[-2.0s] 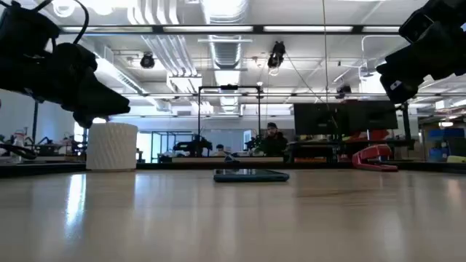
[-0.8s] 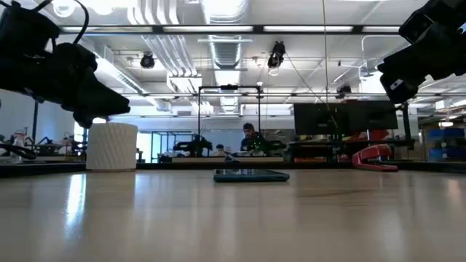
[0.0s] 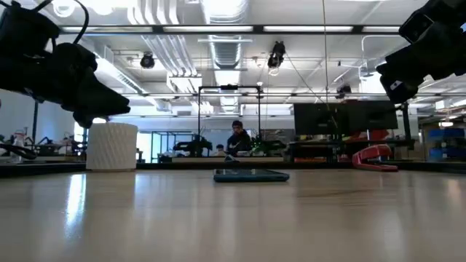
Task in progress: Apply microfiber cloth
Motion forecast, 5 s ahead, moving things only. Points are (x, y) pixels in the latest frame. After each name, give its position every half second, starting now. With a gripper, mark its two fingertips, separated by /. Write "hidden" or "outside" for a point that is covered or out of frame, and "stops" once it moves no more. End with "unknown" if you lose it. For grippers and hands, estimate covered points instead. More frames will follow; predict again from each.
teal tablet: (250, 175) (250, 175) (250, 175) (250, 175) (250, 175) (250, 175) (231, 176) (197, 177) (181, 177) (164, 177) (165, 178)
left gripper: (130, 110)/(129, 101) (130, 110)/(129, 101) (136, 84)/(135, 74) (161, 95)/(161, 84) (186, 106)/(188, 95) (232, 133)/(234, 125) (225, 163)/(228, 159) (183, 174)/(190, 168) (156, 175)/(171, 167) (130, 176)/(151, 167) (123, 178)/(147, 164)
right gripper: (376, 68)/(385, 58) (370, 65)/(376, 58) (372, 20)/(380, 8) (348, 22)/(356, 9) (323, 24)/(332, 10) (311, 25)/(318, 11) (299, 41)/(305, 28) (276, 70)/(279, 57) (260, 103)/(260, 93) (244, 137)/(241, 128) (236, 162)/(229, 152)

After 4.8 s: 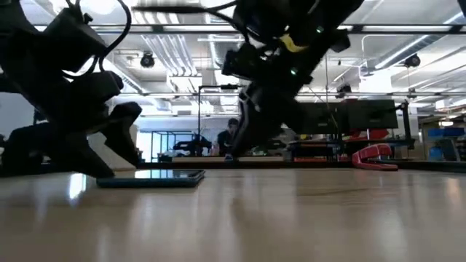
teal tablet: (154, 178) (181, 178) (196, 174) (196, 165) (195, 155) (197, 136) (194, 117) (173, 95) (150, 72) (160, 44) (184, 33)
left gripper: (114, 176)/(139, 166) (138, 180)/(160, 162) (155, 178)/(170, 157) (160, 168)/(167, 150) (165, 158)/(163, 142) (173, 118)/(171, 106) (178, 80)/(176, 71) (166, 49)/(163, 41) (140, 20)/(138, 13) (121, 13)/(119, 6) outside
right gripper: (234, 156)/(230, 149) (237, 170)/(228, 157) (238, 174)/(226, 158) (235, 164)/(225, 148) (232, 154)/(224, 138) (216, 109)/(211, 95) (203, 72)/(201, 60) outside (185, 7)/(178, 2) (166, 15)/(167, 8) (177, 34)/(183, 25)

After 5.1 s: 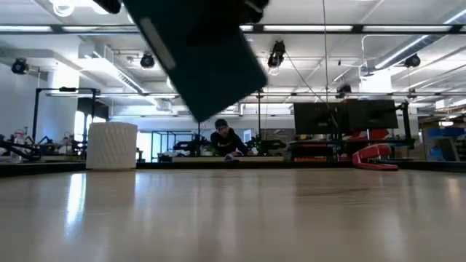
teal tablet: (194, 36) (263, 71) (254, 67) (262, 57) (276, 43) (281, 39) (284, 40) (287, 30) (311, 11) (329, 28) (315, 39)
orange spray bottle: hidden hidden hidden hidden hidden hidden hidden hidden (48, 89) (94, 87) (126, 88)
right gripper: (188, 41)/(194, 33) (261, 82)/(265, 73) (248, 77)/(253, 69) (254, 65)/(259, 57) (265, 48)/(271, 40) (269, 44)/(274, 36) (274, 46)/(280, 38) (278, 36)/(284, 28) outside (325, 49)/(329, 41) (309, 45)/(314, 37)

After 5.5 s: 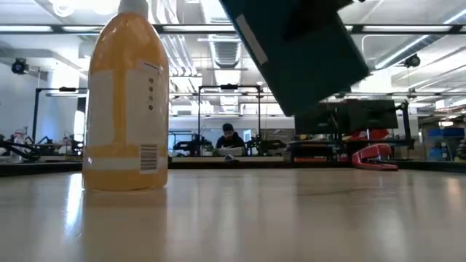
teal tablet: (291, 33) (254, 16) (231, 11) (236, 17) (257, 15) (288, 9) (277, 29) (252, 54) (270, 51) (314, 27) (317, 15)
orange spray bottle: (128, 91) (131, 91) (133, 91) (133, 91) (142, 88) (165, 82) (195, 75) (206, 77) (193, 85) stops
left gripper: outside outside (59, 80)/(80, 92) (85, 76)/(104, 69) (105, 81)/(122, 70) (120, 107)/(136, 97) (101, 108)/(126, 105) (64, 100)/(98, 105) (70, 72)/(101, 75) (111, 26)/(134, 29) outside
right gripper: (284, 39)/(289, 31) outside outside (226, 3)/(232, 0) outside outside outside (243, 51)/(242, 40) (260, 53)/(262, 43) (302, 32)/(306, 24) (307, 17)/(311, 10)

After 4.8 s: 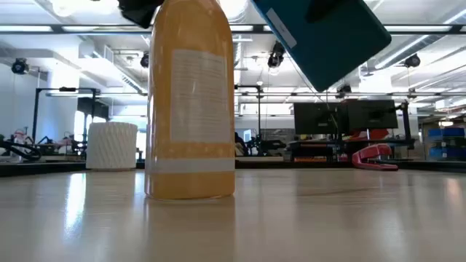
teal tablet: (317, 17) (317, 12) (317, 6) (311, 45) (284, 49) (267, 22) (261, 23) (259, 33) (260, 37) (281, 24) (302, 11)
orange spray bottle: (191, 84) (191, 84) (191, 84) (191, 84) (191, 84) (193, 84) (201, 85) (211, 86) (220, 87) (228, 85) (236, 84)
left gripper: outside outside (208, 7)/(224, 6) (208, 6)/(225, 4) (208, 6)/(225, 4) (208, 7)/(223, 4) (211, 11)/(225, 4) (215, 15)/(229, 4) (219, 21)/(231, 5) (220, 32)/(229, 15) (221, 44)/(227, 24)
right gripper: (307, 20)/(312, 12) (307, 12)/(311, 6) (306, 4)/(311, 0) (303, 47)/(307, 39) (277, 45)/(282, 39) (260, 14)/(265, 8) (256, 18)/(261, 12) (254, 31)/(259, 25) (253, 42)/(258, 35) outside outside

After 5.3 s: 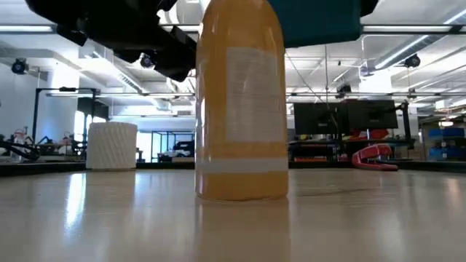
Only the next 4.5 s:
teal tablet: (315, 3) (312, 19) (311, 31) (308, 38) (301, 59) (299, 46) (295, 27) (291, 15) (288, 9) (285, 4)
left gripper: (222, 51)/(226, 29) (230, 29)/(238, 14) (237, 12)/(248, 2) (241, 7)/(252, 1) (259, 11)/(273, 3) (260, 11)/(275, 4) (261, 13)/(276, 6) (261, 13)/(275, 5) (259, 14)/(271, 5) (256, 15)/(268, 6)
right gripper: outside outside (301, 29)/(305, 23) (300, 39)/(305, 32) (295, 61)/(300, 53) (293, 45)/(298, 38) (290, 28)/(294, 22) (286, 17)/(291, 11) (283, 9)/(288, 4) (281, 4)/(286, 0)

